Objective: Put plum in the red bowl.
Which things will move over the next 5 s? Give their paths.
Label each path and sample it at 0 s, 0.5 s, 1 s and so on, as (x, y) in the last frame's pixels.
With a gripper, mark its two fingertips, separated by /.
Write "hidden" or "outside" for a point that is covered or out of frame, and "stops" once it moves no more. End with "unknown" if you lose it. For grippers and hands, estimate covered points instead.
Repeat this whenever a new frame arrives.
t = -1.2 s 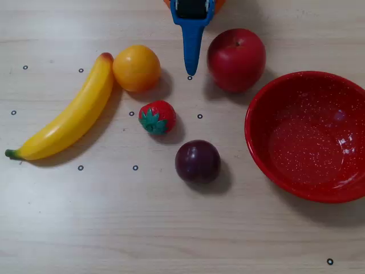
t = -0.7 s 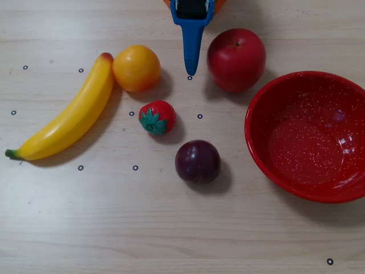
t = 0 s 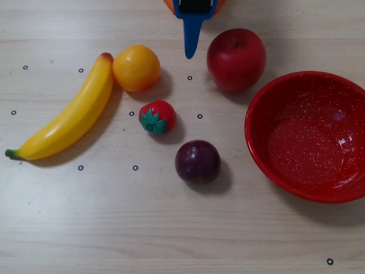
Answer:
dark purple plum: (198, 162) (198, 162) (198, 162) (198, 162) (198, 162) (198, 162) (198, 162) (198, 162) (198, 163) (198, 159) (197, 150)
blue robot gripper: (189, 58)/(190, 56) (188, 98)/(189, 86) (188, 136)/(190, 113) (192, 170)/(194, 130) (196, 204)/(198, 147) (191, 207)/(197, 142) (191, 215)/(197, 143) (194, 222)/(198, 146) (194, 214)/(198, 147) (193, 197)/(198, 143) (193, 182)/(197, 134)

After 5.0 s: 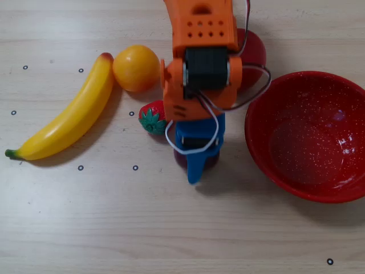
dark purple plum: (197, 150) (238, 136) (279, 123) (309, 119) (299, 152) (325, 160) (335, 152) stops
blue robot gripper: (193, 182)/(197, 134) (245, 167)/(231, 125) (298, 151)/(265, 115) (338, 141)/(291, 110) (330, 149)/(286, 119) (306, 127)/(286, 109) (241, 76)/(236, 68) (217, 69)/(216, 65) (202, 74)/(203, 71) (188, 79)/(190, 78) (190, 77)/(190, 76)

